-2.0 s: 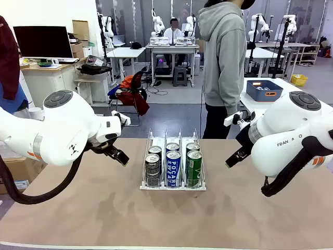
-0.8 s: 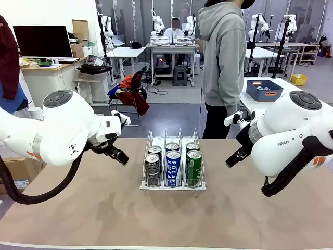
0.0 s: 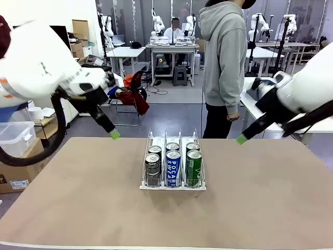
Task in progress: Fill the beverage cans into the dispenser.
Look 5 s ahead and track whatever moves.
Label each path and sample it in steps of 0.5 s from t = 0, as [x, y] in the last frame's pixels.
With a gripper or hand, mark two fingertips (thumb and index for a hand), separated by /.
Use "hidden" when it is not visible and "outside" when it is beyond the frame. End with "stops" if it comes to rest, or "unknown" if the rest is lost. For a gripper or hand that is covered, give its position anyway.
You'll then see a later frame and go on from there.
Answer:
robot's left gripper: [116, 137]/[108, 126] [109, 117]/[103, 107] [110, 116]/[103, 105] [106, 67]/[95, 64] [96, 35]/[84, 36] [99, 37]/[87, 37] [93, 29]/[85, 27] [81, 30]/[79, 26] [76, 28]/[76, 25] stops
robot's right gripper: [253, 132]/[241, 141] [276, 117]/[267, 124] [274, 114]/[265, 123] [306, 51]/[299, 60] [323, 24]/[314, 31] [321, 24]/[311, 32] [325, 13]/[317, 22] [332, 8]/[327, 18] outside stops

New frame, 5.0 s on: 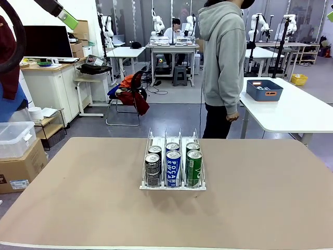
blue plastic bin: [264, 91] [264, 91] [264, 91] [264, 86] [264, 81] [259, 79] [252, 77] [246, 76] [218, 81] [191, 87] [171, 92]
hand on the left: [238, 116]/[236, 119] [238, 116]/[236, 119] [254, 91]/[252, 96] [262, 85]/[262, 90] [270, 79]/[272, 84] [258, 76]/[261, 81] [242, 73]/[244, 79] [225, 71]/[228, 77] [195, 74]/[195, 81] [165, 78]/[163, 86] [144, 82]/[140, 91]
hand on the right: outside outside outside outside [254, 69]/[259, 70] [256, 67]/[261, 69] [258, 66]/[263, 68] [260, 64]/[265, 66] [238, 69]/[242, 78] [217, 74]/[219, 89] [200, 78]/[201, 97]

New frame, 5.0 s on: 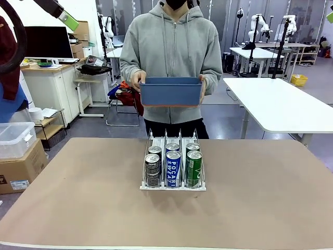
blue plastic bin: [171, 92] [171, 91] [175, 89] [178, 89] [178, 89] [178, 87] [178, 87] [176, 88] [179, 90] stops
blue beverage can: hidden hidden hidden hidden [170, 76] [162, 54] [118, 60] [107, 60] [112, 60] stops
hand on the left: [144, 82]/[140, 91] [143, 82]/[141, 91] [150, 80]/[149, 87] [158, 80]/[162, 83] [162, 76]/[166, 79] [158, 57]/[160, 64] [129, 58]/[113, 69] [122, 64]/[102, 70] [127, 63]/[105, 69] stops
hand on the right: [200, 78]/[201, 97] [199, 77]/[203, 96] [202, 74]/[207, 94] [204, 74]/[209, 94] [204, 76]/[209, 94] [204, 73]/[210, 92] [203, 73]/[210, 92] [201, 74]/[207, 92] [205, 78]/[210, 95] stops
robot's left gripper: [76, 28]/[76, 25] [76, 28]/[76, 25] [76, 28]/[76, 25] [76, 28]/[76, 25] [76, 28]/[76, 25] [76, 28]/[76, 25] [76, 28]/[76, 25] [76, 28]/[76, 25] [76, 28]/[76, 25] [78, 29]/[77, 25] [96, 39]/[92, 29]

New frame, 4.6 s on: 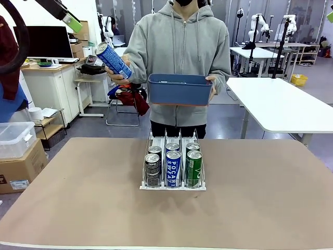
blue plastic bin: [180, 90] [181, 90] [181, 90] [181, 90] [181, 90] [181, 90] [180, 90] [179, 90] [178, 90] [175, 89] [171, 88]
blue beverage can: [114, 61] [114, 60] [113, 59] [111, 58] [110, 56] stops
hand on the left: [129, 64]/[107, 69] [129, 62]/[107, 68] [128, 61]/[107, 67] [127, 60]/[106, 66] [126, 59]/[104, 65] [125, 58]/[103, 65] [124, 58]/[102, 65] [124, 58]/[102, 65] [123, 58]/[102, 65] [124, 57]/[100, 68] [125, 54]/[97, 74]
hand on the right: [206, 78]/[211, 96] [206, 78]/[212, 96] [207, 79]/[212, 96] [207, 79]/[213, 96] [207, 79]/[212, 96] [206, 79]/[212, 96] [206, 79]/[211, 96] [205, 79]/[210, 96] [205, 79]/[210, 96] [202, 78]/[207, 95] [197, 77]/[202, 94]
robot's left gripper: [80, 31]/[79, 25] [99, 41]/[95, 31] [104, 52]/[99, 41] [107, 53]/[100, 43] [108, 54]/[102, 44] [108, 54]/[103, 47] stops

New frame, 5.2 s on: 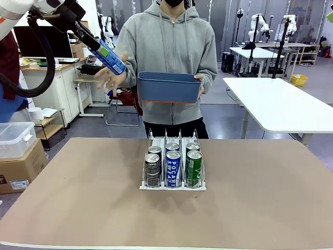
blue plastic bin: [169, 87] [175, 87] [179, 86] [180, 86] [180, 86] [180, 85] [181, 84] stops
blue beverage can: [107, 56] [107, 56] [107, 56] [104, 66] [99, 81] [94, 102] [94, 104] [100, 119] [116, 145] [145, 159] [146, 158]
hand on the left: [126, 54]/[95, 76] [148, 73]/[145, 94] [151, 73]/[149, 93] [152, 73]/[149, 93] [153, 73]/[150, 93] [153, 72]/[151, 92] [154, 71]/[152, 91] [155, 72]/[153, 91] stops
hand on the right: [195, 77]/[200, 94] [202, 74]/[207, 92] [206, 74]/[210, 93] [206, 74]/[210, 92] [206, 74]/[211, 92] [206, 73]/[211, 91] stops
robot's left gripper: [107, 54]/[103, 48] [107, 54]/[103, 48] [107, 54]/[103, 48] [107, 56]/[102, 49] [99, 77]/[93, 70] [94, 100]/[89, 92] [95, 98]/[90, 90] [102, 115]/[95, 107] [115, 144]/[110, 131] [144, 160]/[141, 145] [145, 160]/[142, 145]

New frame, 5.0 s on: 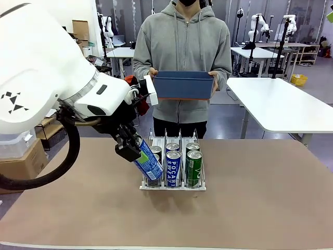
blue beverage can: [146, 158] [146, 158] [156, 164] [161, 167] [166, 170] [169, 170] [170, 169] [170, 169] [170, 168] [171, 166] [171, 163]
blue Pocari Sweat can: [173, 169] [173, 169] [173, 169] [173, 169] [173, 169] [173, 169] [173, 169] [173, 168] [173, 167] [174, 163] [175, 160]
robot's left gripper: [145, 160]/[142, 145] [145, 160]/[142, 145] [156, 165]/[151, 151] [165, 176]/[159, 162] [169, 179]/[164, 165] [174, 170]/[169, 156] [171, 172]/[167, 158] [174, 171]/[169, 157] [175, 168]/[170, 154] [177, 167]/[171, 154] [175, 162]/[169, 150]

